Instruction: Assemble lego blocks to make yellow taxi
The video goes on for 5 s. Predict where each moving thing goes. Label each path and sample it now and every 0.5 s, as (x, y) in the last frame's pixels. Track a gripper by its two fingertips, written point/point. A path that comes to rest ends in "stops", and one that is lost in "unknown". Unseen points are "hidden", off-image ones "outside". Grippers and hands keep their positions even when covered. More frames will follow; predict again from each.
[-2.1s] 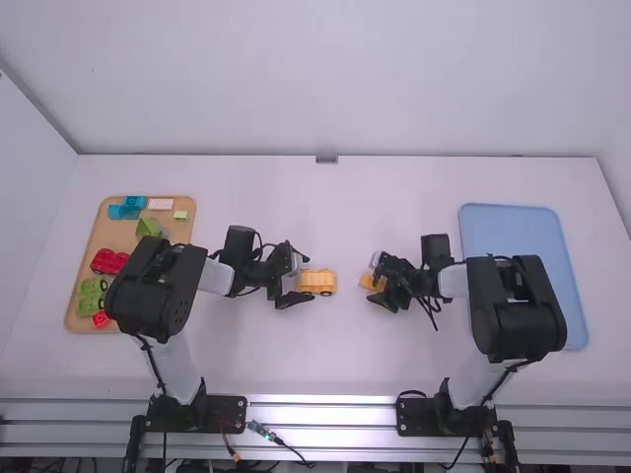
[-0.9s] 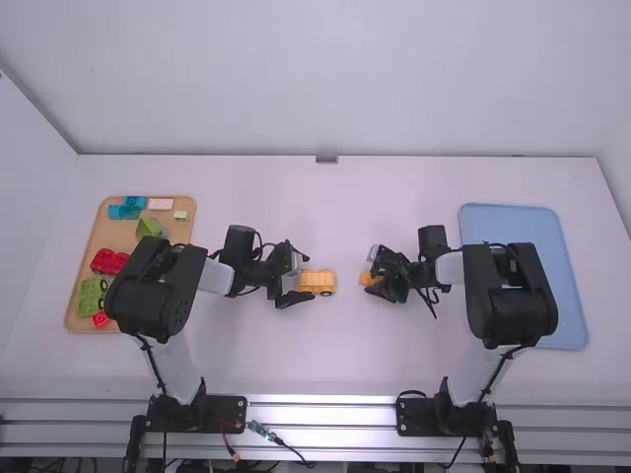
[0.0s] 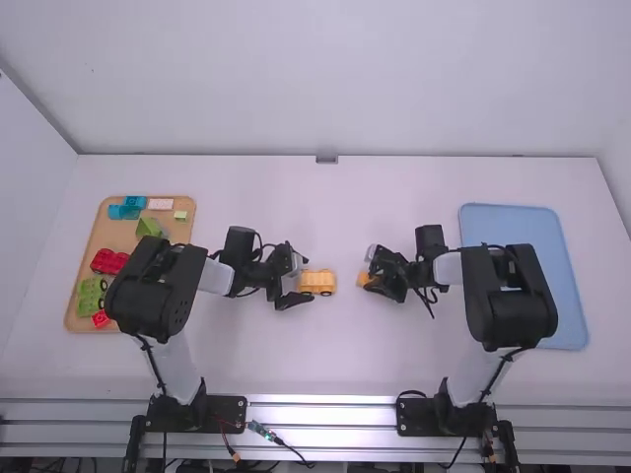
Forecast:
yellow lego roof block: (370, 281) (353, 276) (339, 273) (332, 276) (325, 278) stops
robot's left gripper: (309, 262)/(313, 297) (316, 267)/(318, 303) (322, 261)/(323, 296) (322, 266)/(323, 296) (322, 272)/(322, 292) stops
robot's right gripper: (366, 285)/(368, 277) (350, 280)/(351, 270) (339, 279)/(339, 268) (331, 279)/(331, 268) (323, 286)/(322, 275) (323, 281)/(322, 271) (314, 284)/(314, 274) (319, 286)/(319, 275) (316, 282)/(316, 272) (313, 284)/(312, 274) (311, 285)/(310, 275)

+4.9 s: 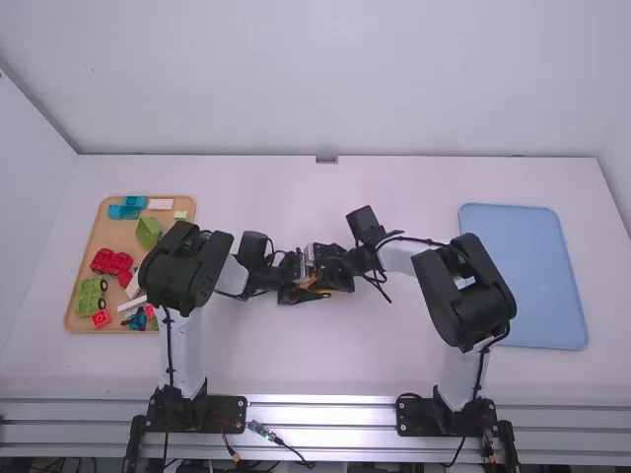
robot's left gripper: (321, 274)/(321, 295) (321, 274)/(321, 295) (321, 274)/(322, 294) (321, 274)/(322, 294) (320, 274)/(321, 293) (320, 274)/(321, 293) (320, 273)/(321, 293) (320, 273)/(321, 293) (320, 266)/(322, 301) (311, 268)/(316, 302) (294, 248)/(301, 283)
robot's right gripper: (310, 286)/(310, 276) (313, 282)/(312, 272) (315, 282)/(315, 273) (313, 282)/(313, 273) (312, 282)/(312, 272) (312, 282)/(312, 272) (314, 285)/(315, 270) (317, 286)/(316, 261) (328, 285)/(329, 248) (328, 292)/(333, 257) (309, 297)/(312, 264)

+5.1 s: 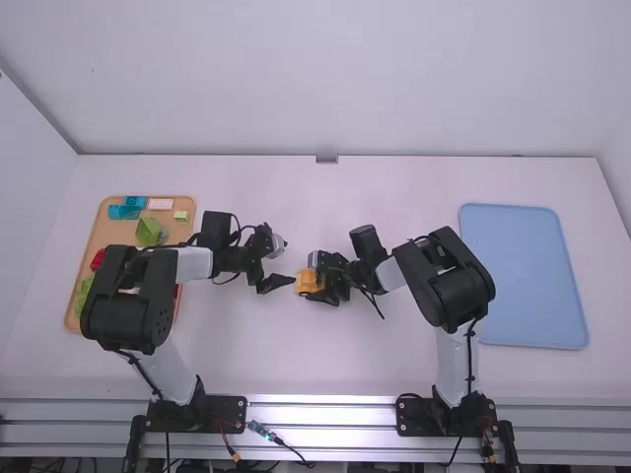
yellow wheeled car base: (314, 284) (328, 274) (400, 240) (481, 236) (490, 251) (495, 260) stops
yellow lego roof block: (314, 278) (328, 268) (401, 234) (485, 232) (496, 248) (502, 258) stops
robot's left gripper: (288, 246)/(296, 280) (284, 247)/(292, 281) (298, 247)/(305, 282) (298, 237)/(307, 272) (298, 237)/(307, 272) (298, 237)/(307, 272) (288, 230)/(306, 257) (268, 224)/(296, 236) (259, 218)/(291, 228) (210, 235)/(238, 237) (210, 274)/(225, 275)
robot's right gripper: (308, 296)/(310, 268) (314, 289)/(317, 270) (387, 242)/(400, 225) (474, 235)/(497, 232) (485, 250)/(507, 252) (479, 252)/(517, 258) (476, 242)/(517, 247) (426, 236)/(469, 230) (400, 236)/(439, 225) (430, 244)/(461, 244) (434, 285)/(448, 286)

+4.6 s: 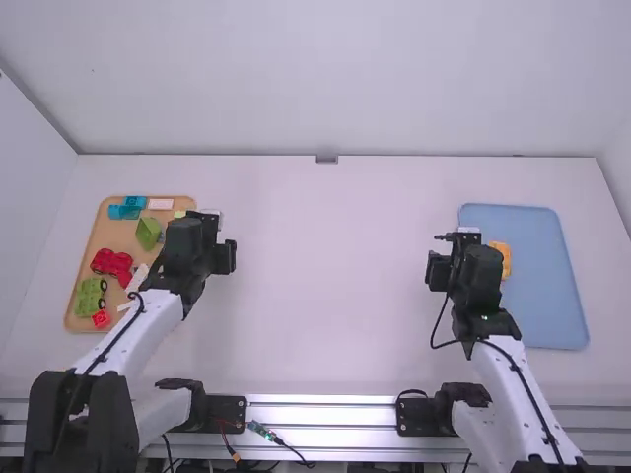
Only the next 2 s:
robot's left gripper: (208, 241)/(235, 243) (211, 281)/(223, 282) (216, 300)/(216, 300) (211, 283)/(211, 283) (206, 274)/(206, 274)
robot's right gripper: (431, 252)/(459, 252) (434, 292)/(446, 292) (444, 285)/(444, 285) (451, 275)/(451, 275) (454, 272)/(454, 272)

